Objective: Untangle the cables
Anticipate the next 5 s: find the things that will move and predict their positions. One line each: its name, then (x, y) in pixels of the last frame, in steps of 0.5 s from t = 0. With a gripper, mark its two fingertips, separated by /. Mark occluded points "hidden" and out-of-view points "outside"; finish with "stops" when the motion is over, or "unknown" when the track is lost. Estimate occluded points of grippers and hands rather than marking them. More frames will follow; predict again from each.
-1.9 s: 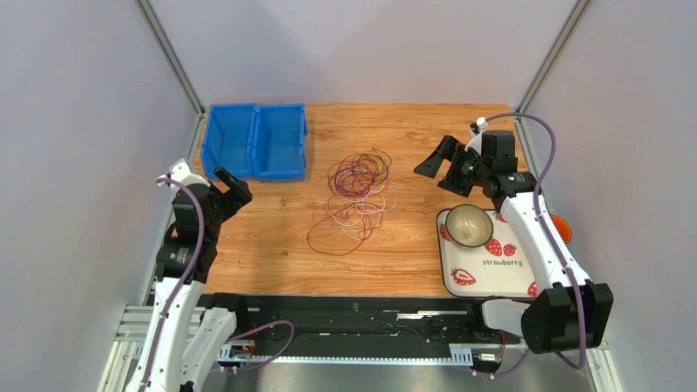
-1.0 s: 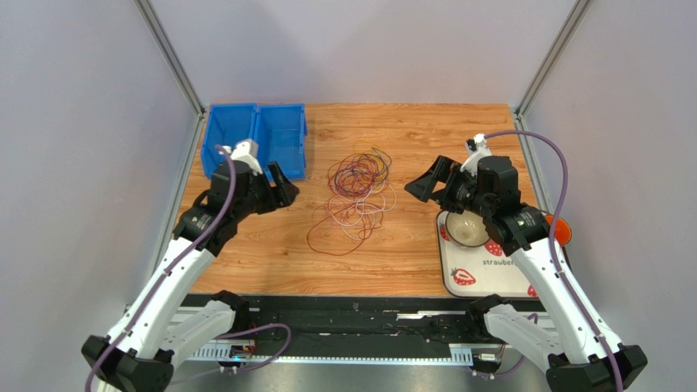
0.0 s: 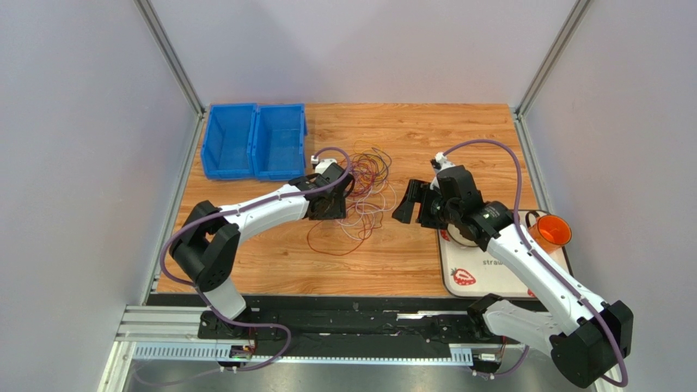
thin pink cable: (351, 203) (351, 203) (351, 203) (352, 193) (349, 200) (349, 208) (353, 209) (351, 208) (342, 191) (304, 87) (307, 168)
robot's left gripper: (322, 215)/(339, 214) (328, 217)/(334, 217) (325, 221)/(333, 220) (338, 175)/(338, 175) (297, 106)/(297, 106) (327, 215)/(330, 216) (332, 219)/(349, 221) (322, 213)/(340, 216) (332, 197)/(332, 197) (272, 88)/(272, 88) (294, 137)/(294, 137)

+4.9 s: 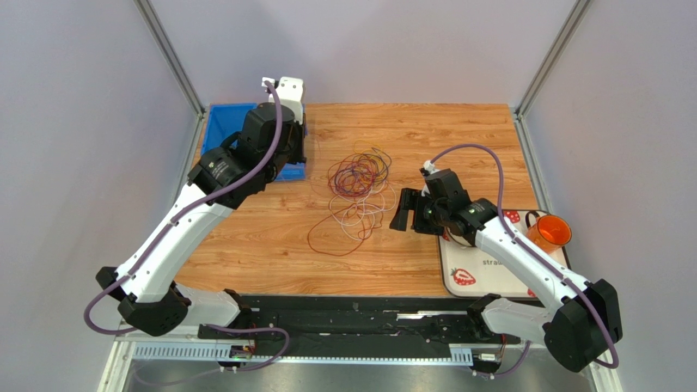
thin pink cable: (309, 170) (292, 150) (284, 128) (275, 127) (279, 132) (283, 138) (284, 147) stops
robot's left gripper: (298, 136)/(298, 136) (280, 120)/(280, 120) (263, 62)/(263, 62) (250, 52)/(250, 52) (273, 86)/(273, 86) (267, 97)/(281, 94) (260, 109)/(286, 104) (307, 166)/(330, 169) (342, 184)/(363, 189) (355, 189)/(374, 194) (366, 189)/(366, 189)

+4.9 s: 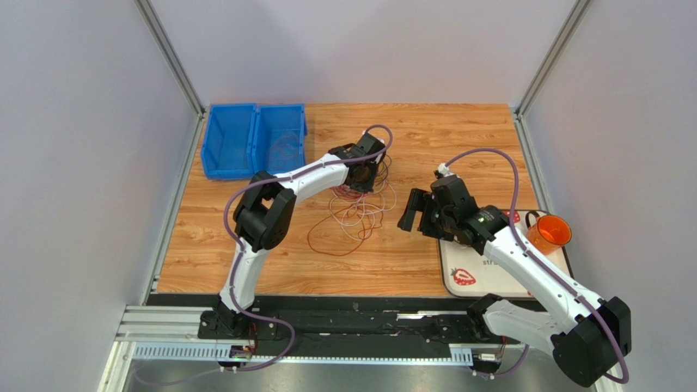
red cable: (353, 181) (355, 194) (347, 208) (346, 209) (346, 209) (346, 209) (346, 209) (340, 199) (343, 161) (338, 148) (292, 160)
white cable: (359, 208) (356, 215) (345, 222) (345, 223) (345, 224) (345, 224) (345, 224) (345, 219) stops
robot's left gripper: (366, 191)/(366, 191) (369, 119)/(369, 119) (326, 183)/(346, 187) (327, 206)/(343, 210) (330, 209)/(345, 216) (333, 206)/(346, 212) (337, 205)/(345, 209) (341, 199)/(341, 199) (338, 96)/(338, 96) (331, 145)/(331, 145) (274, 129)/(274, 129)

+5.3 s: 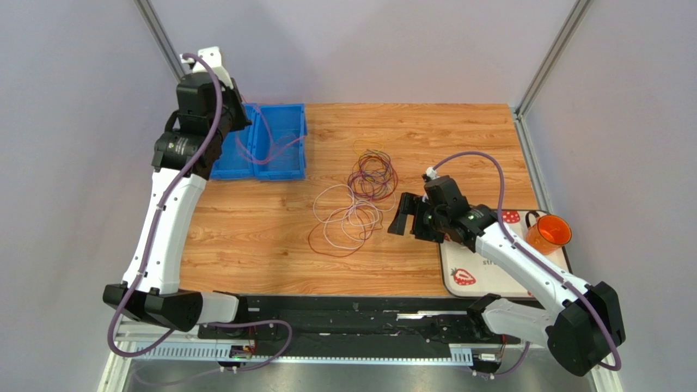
red cable: (265, 144) (239, 131) (231, 133) (231, 137) (233, 145) (233, 145) (233, 145) (233, 145) (233, 145) hidden (233, 145)
white cable: (344, 216) (344, 216) (344, 216) (344, 216) (344, 216) (344, 216) (344, 216) (344, 216) (344, 213) (343, 177) (341, 209)
robot's left gripper: (242, 108)/(242, 108) (217, 92)/(217, 92) (207, 99)/(207, 99) (204, 100)/(215, 92) (222, 104)/(235, 97) (292, 159)/(307, 160) (311, 223)/(325, 223) (317, 234)/(331, 233) (326, 237)/(330, 237) (331, 163)/(331, 163) (307, 206)/(307, 206)

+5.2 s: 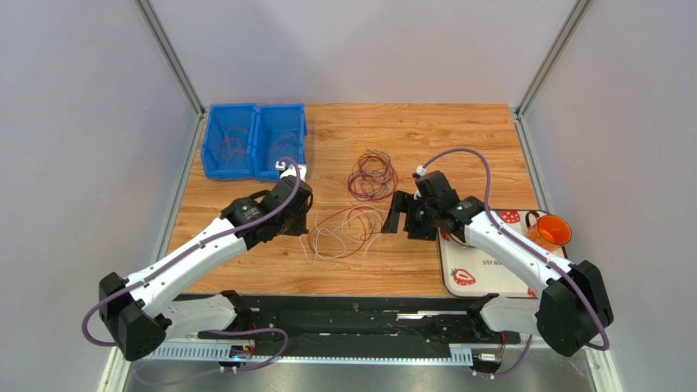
white cable: (340, 234) (339, 214) (296, 166) (279, 141) (274, 120) (278, 122) (280, 128) (282, 138) (281, 151) (280, 157) (280, 157)
robot's left gripper: (302, 223)/(302, 223) (299, 180)/(299, 180) (272, 132)/(272, 132) (236, 88)/(236, 88) (237, 61)/(237, 61) (248, 60)/(248, 60) (242, 71)/(242, 71) (256, 86)/(256, 86) (257, 97)/(269, 93) (259, 83)/(279, 79) (310, 164)/(327, 166)

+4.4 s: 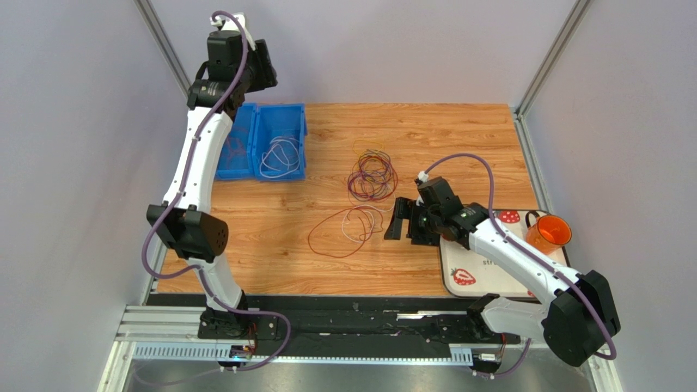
robot's left gripper: (256, 77)/(276, 73) (306, 152)/(323, 154) (332, 182)/(348, 184) (346, 171)/(361, 172) (364, 169)/(379, 169) (362, 174)/(377, 174) (365, 177)/(366, 177) (357, 170)/(360, 170) (357, 178)/(368, 179) (360, 185)/(362, 185) (360, 168)/(360, 168)
robot's right gripper: (385, 237)/(411, 241) (384, 230)/(411, 234) (386, 215)/(413, 224) (389, 135)/(411, 167) (383, 128)/(402, 165) (365, 146)/(387, 182) (366, 151)/(387, 188) (369, 157)/(389, 194) (379, 158)/(397, 195) (397, 158)/(413, 195) (376, 164)/(396, 198)

